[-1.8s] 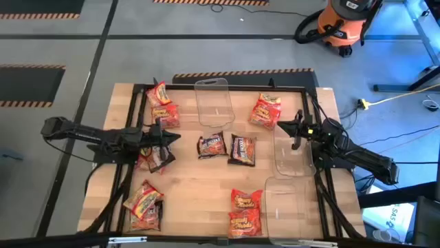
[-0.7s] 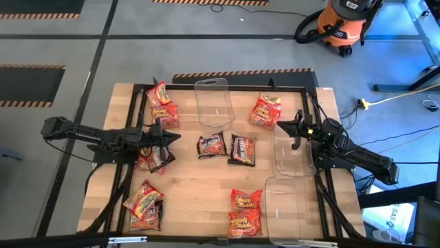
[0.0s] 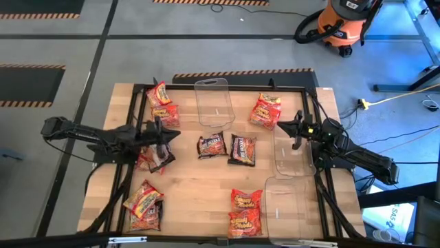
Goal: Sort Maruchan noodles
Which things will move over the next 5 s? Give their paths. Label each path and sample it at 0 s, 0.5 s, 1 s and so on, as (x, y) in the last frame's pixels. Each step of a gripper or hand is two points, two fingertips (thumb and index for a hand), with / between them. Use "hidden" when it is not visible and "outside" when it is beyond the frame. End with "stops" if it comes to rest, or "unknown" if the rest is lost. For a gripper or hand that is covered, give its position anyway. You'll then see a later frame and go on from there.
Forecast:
black and orange noodle packet: (242, 150) (242, 150) (242, 150) (242, 150) (242, 150) (242, 151) (242, 153) (243, 153) (243, 152) (244, 149) (244, 138)
robot's left gripper: (180, 132)/(180, 132) (179, 124)/(179, 124) (194, 130)/(194, 130) (199, 134)/(199, 134) (201, 136)/(201, 136) (202, 140)/(202, 140) (202, 141)/(202, 141) (202, 141)/(202, 141) (202, 141)/(202, 141) (202, 141)/(202, 141) (202, 135)/(202, 135)
robot's right gripper: (277, 124)/(277, 124) (280, 116)/(280, 116) (268, 114)/(268, 114) (249, 120)/(251, 113) (241, 136)/(242, 127) (242, 147)/(243, 138) (243, 154)/(243, 146) (242, 151)/(242, 148) (242, 148)/(242, 146) (243, 148)/(243, 148) (245, 133)/(245, 132)

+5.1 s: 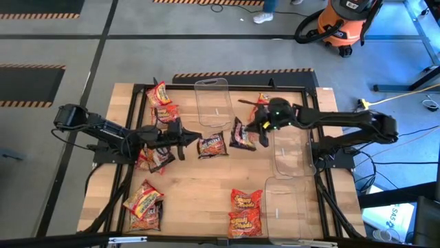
black and orange noodle packet: (243, 135) (234, 130) (226, 126) (223, 123) (221, 120) (220, 118) (219, 114) (217, 110) (212, 83) (214, 82) (214, 90)
human hand: outside outside outside outside outside outside outside outside outside (167, 236)/(173, 227) (177, 227)/(182, 218)
robot's left gripper: (202, 135)/(202, 135) (202, 130)/(203, 133) (205, 123)/(208, 130) (209, 116)/(213, 124) (211, 114)/(216, 122) (216, 116)/(220, 123) (218, 120)/(219, 123) (210, 108)/(211, 111) (206, 81)/(207, 84) (209, 81)/(209, 84) (208, 89)/(208, 92)
robot's right gripper: (244, 129)/(244, 129) (237, 127)/(237, 127) (229, 123)/(229, 122) (227, 116)/(227, 116) (225, 117)/(225, 116) (223, 117)/(223, 117) (223, 118)/(224, 115) (251, 133)/(251, 125) (252, 133)/(252, 126) stops

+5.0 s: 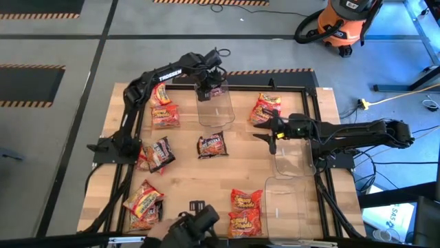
human hand: (177, 227)/(182, 218) (183, 219)/(191, 209) (190, 211)/(187, 205) (189, 211)/(185, 206) (185, 223)/(182, 217) outside outside outside outside outside outside
robot's left gripper: (208, 89)/(208, 92) (211, 90)/(211, 93) (209, 86)/(209, 91) (208, 84)/(208, 90) (210, 77)/(211, 83) (215, 83)/(217, 90) (214, 115)/(216, 122) (204, 141)/(206, 147) (204, 150)/(205, 156) (205, 144)/(208, 150) (210, 151)/(212, 156)
robot's right gripper: (253, 134)/(254, 127) (253, 134)/(254, 127) (253, 134)/(254, 127) (253, 134)/(254, 127) (253, 135)/(254, 128) (253, 135)/(253, 128) (248, 138)/(249, 132) (242, 149)/(243, 143) (233, 148)/(235, 143) (226, 143)/(231, 136) (224, 150)/(228, 144)

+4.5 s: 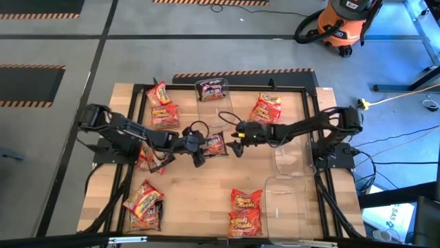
black and orange noodle packet: (212, 145) (214, 148) (215, 150) (217, 151) (217, 151) (216, 155) (216, 159) (216, 159) (216, 159) (216, 157) (215, 150)
robot's left gripper: (205, 144)/(208, 150) (210, 151)/(212, 156) (212, 153)/(214, 159) (214, 153)/(216, 159) (216, 152)/(218, 158) (210, 148)/(212, 155) (211, 148)/(212, 157) (219, 152)/(221, 163) (217, 154)/(219, 166) (218, 158)/(218, 163) (214, 156)/(214, 161)
robot's right gripper: (226, 143)/(231, 136) (224, 150)/(228, 144) (223, 152)/(227, 147) (219, 157)/(221, 151) (218, 155)/(220, 151) (219, 156)/(220, 153) (221, 165)/(220, 160) (220, 164)/(220, 159) (219, 164)/(219, 159) (219, 163)/(218, 157) (225, 162)/(223, 150)

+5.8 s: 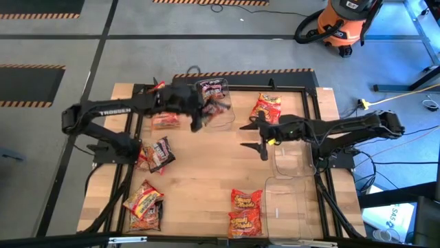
black and orange noodle packet: (214, 110) (214, 105) (214, 101) stops
human hand: outside outside outside (180, 233)/(183, 225) (188, 229)/(184, 221) (189, 229)/(183, 223) (187, 233)/(180, 227) outside outside outside outside
robot's left gripper: (211, 107)/(212, 112) (212, 88)/(213, 93) (214, 95)/(214, 100) (212, 98)/(212, 103) (212, 95)/(213, 102) (211, 87)/(212, 94) (212, 84)/(214, 91) (206, 104)/(209, 111) (194, 138)/(196, 145) (179, 168)/(181, 174) (166, 156)/(170, 162)

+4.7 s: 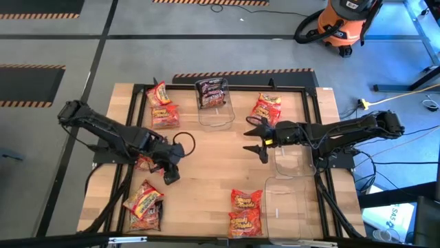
black and orange noodle packet: (159, 155) (159, 155) (159, 154) (182, 151) (205, 148) (207, 149) (206, 152) (204, 154) stops
red noodle packet: (151, 159) (151, 159) (151, 159) (173, 161) (195, 164) (197, 164) (192, 167) (184, 170) (174, 171) (164, 173) (158, 174)
robot's left gripper: (176, 167)/(178, 174) (153, 154)/(157, 161) (145, 156)/(148, 164) (171, 159)/(173, 166) (201, 157)/(202, 165) (207, 153)/(209, 161) (200, 162)/(202, 170) (187, 169)/(189, 176) (172, 170)/(175, 177) (197, 149)/(201, 156) (199, 155)/(202, 162)
robot's right gripper: (243, 147)/(244, 135) (242, 144)/(244, 132) (242, 143)/(245, 131) (242, 138)/(244, 125) (235, 144)/(238, 132) (226, 147)/(229, 137) (225, 147)/(228, 137) stops

